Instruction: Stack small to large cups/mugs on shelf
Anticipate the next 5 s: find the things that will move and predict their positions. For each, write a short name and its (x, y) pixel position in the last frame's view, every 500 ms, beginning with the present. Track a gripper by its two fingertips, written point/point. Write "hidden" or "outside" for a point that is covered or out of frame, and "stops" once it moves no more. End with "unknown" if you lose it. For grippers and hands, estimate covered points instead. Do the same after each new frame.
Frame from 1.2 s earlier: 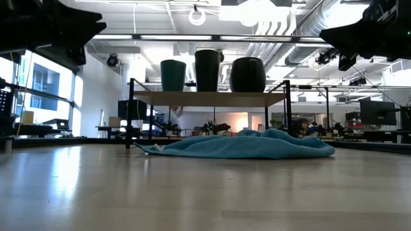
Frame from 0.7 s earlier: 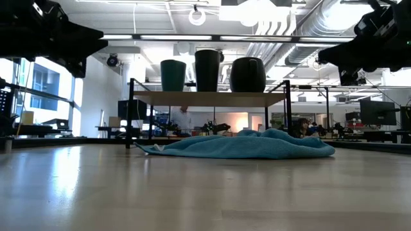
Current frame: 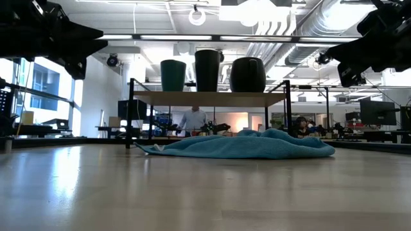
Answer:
robot's left gripper: (113, 36)/(109, 29) (113, 48)/(110, 41) (113, 47)/(111, 42) (112, 45)/(109, 41) (112, 45)/(109, 41) (112, 45)/(109, 41) (111, 20)/(108, 15) (111, 27)/(107, 22) stops
robot's right gripper: (328, 52)/(328, 52) (328, 56)/(328, 56) (326, 80)/(326, 80) (325, 85)/(325, 85) (322, 59)/(322, 59) (327, 41)/(327, 41) (342, 32)/(342, 32) (336, 39)/(336, 39) (329, 36)/(329, 36) (325, 38)/(325, 38) (325, 54)/(325, 54)

